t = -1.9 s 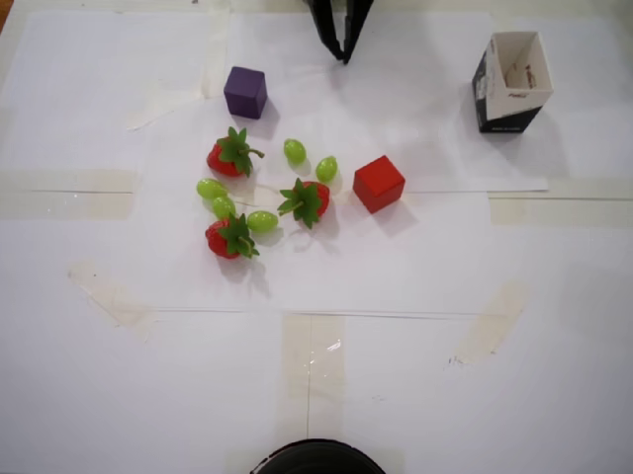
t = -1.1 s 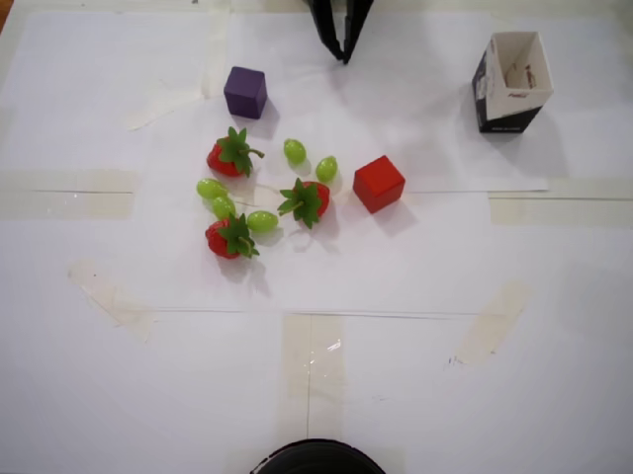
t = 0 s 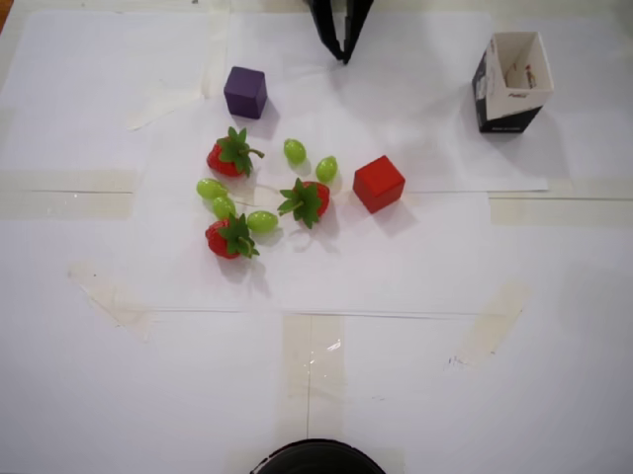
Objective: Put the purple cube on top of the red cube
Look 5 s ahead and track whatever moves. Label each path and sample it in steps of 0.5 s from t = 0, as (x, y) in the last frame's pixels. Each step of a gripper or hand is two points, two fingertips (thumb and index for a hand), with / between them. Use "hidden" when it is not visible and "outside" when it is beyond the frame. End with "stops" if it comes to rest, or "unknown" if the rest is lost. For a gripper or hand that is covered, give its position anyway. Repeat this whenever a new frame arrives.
black robot gripper: (339, 58)/(345, 63) (330, 28)/(337, 34) outside outside (254, 30)/(262, 35) (230, 53)/(251, 60) (193, 59)/(256, 75) (205, 66)/(273, 83) (209, 79)/(280, 95) (203, 88)/(273, 103) (223, 97)/(274, 107)

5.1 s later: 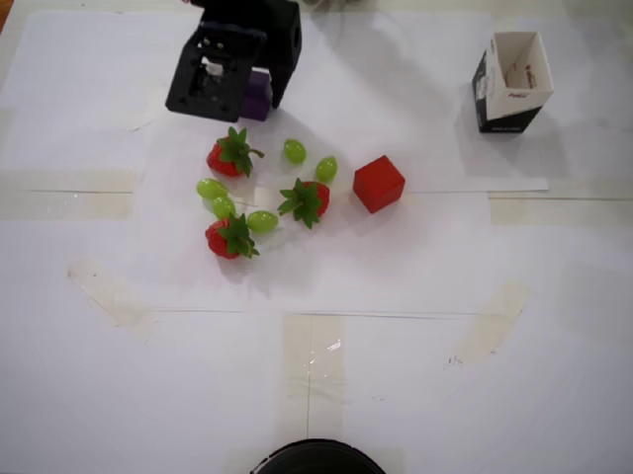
purple cube: (251, 95) (254, 88) (264, 84) (305, 106) (365, 133) (393, 152) (392, 160) (385, 164) stops
black robot gripper: (228, 99)/(275, 108) (233, 93)/(276, 99) (241, 91)/(287, 91) (278, 116)/(328, 105) (336, 149)/(385, 124) (364, 170)/(412, 139) (364, 178)/(410, 147) (358, 183)/(404, 151) (340, 188)/(405, 155) (330, 165)/(407, 136) (331, 102)/(409, 79)

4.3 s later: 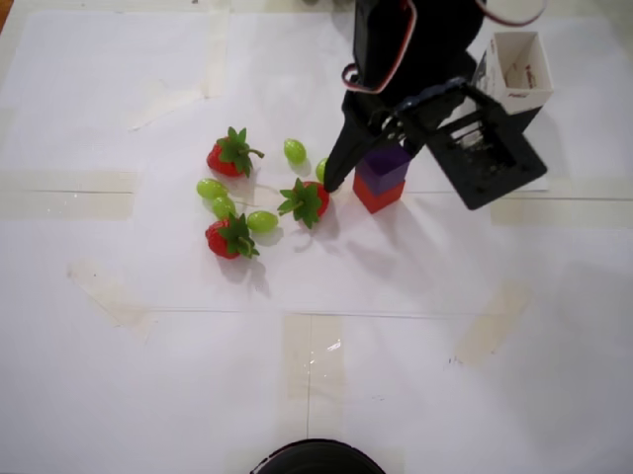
purple cube: (383, 163) (383, 163) (383, 163) (383, 163) (383, 163) (383, 163) (383, 161) (380, 192) stops
black robot gripper: (329, 191)/(407, 158) (330, 127)/(409, 102) (331, 64)/(411, 46) (329, 14)/(400, 4) (312, 19)/(337, 21) (304, 25)/(311, 31) (315, 25)/(322, 31) (321, 23)/(327, 28) (321, 21)/(327, 26) (320, 19)/(326, 25) (326, 20)/(332, 26)
human hand: outside outside outside outside outside outside (411, 170)/(387, 201) (425, 206)/(379, 228) outside outside outside

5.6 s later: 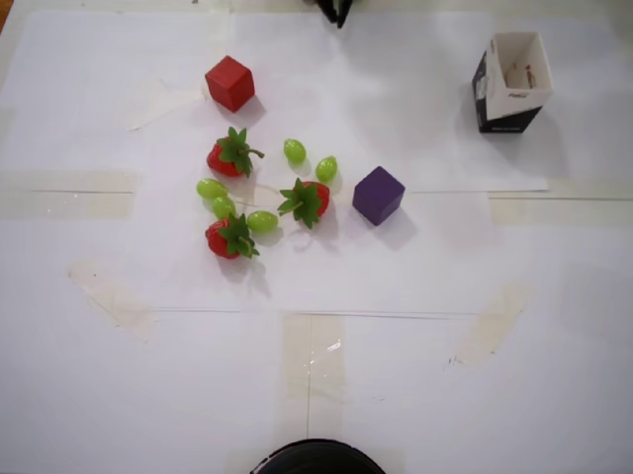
black robot gripper: (333, 22)/(339, 27) (344, 45)/(350, 49) (354, 68)/(362, 71) (364, 91)/(373, 94) (377, 131)/(385, 132) (358, 176)/(396, 149) (346, 210)/(400, 165) (345, 221)/(399, 174) (348, 224)/(398, 177) (351, 226)/(398, 181) (361, 216)/(398, 182)

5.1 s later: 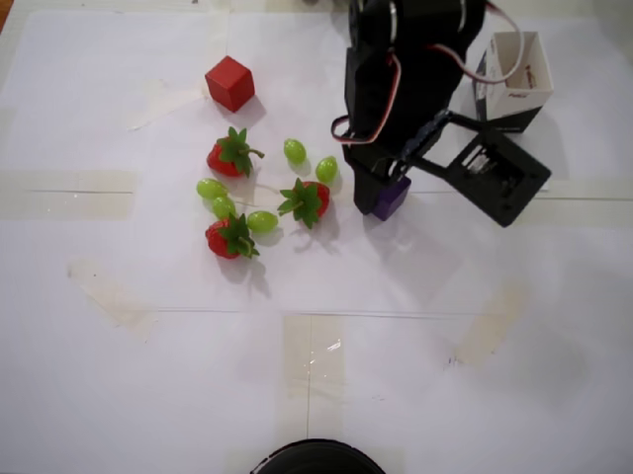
purple cube: (386, 193) (348, 137) (309, 81) (260, 63) (237, 55) (231, 49) (227, 55) (221, 55) (220, 61) stops
black robot gripper: (364, 213)/(398, 182) (323, 157)/(364, 129) (281, 100)/(331, 76) (233, 79)/(282, 68) (213, 67)/(259, 64) (208, 60)/(253, 58) (206, 66)/(249, 66) (201, 67)/(242, 68) (199, 72)/(241, 74) (199, 72)/(241, 74) (201, 73)/(243, 79)

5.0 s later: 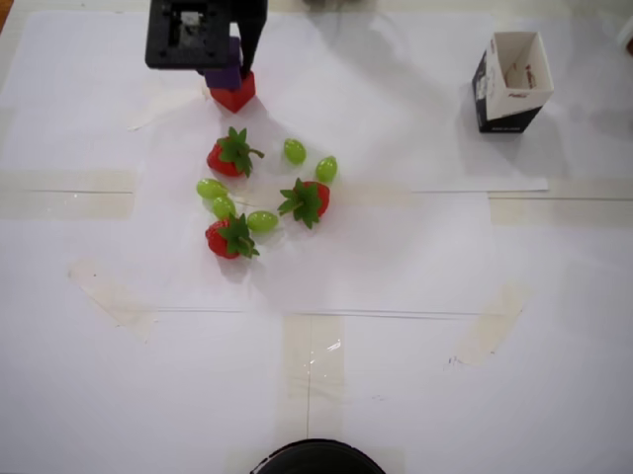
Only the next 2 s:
purple cube: (222, 62) (224, 140) stops
toy strawberry: (231, 154) (233, 188) stops
green grape: (211, 189) (202, 195) stops
black robot gripper: (201, 73)/(243, 79) (181, 79)/(257, 76) (184, 104)/(257, 98) (176, 155)/(248, 127) (174, 165)/(251, 139)

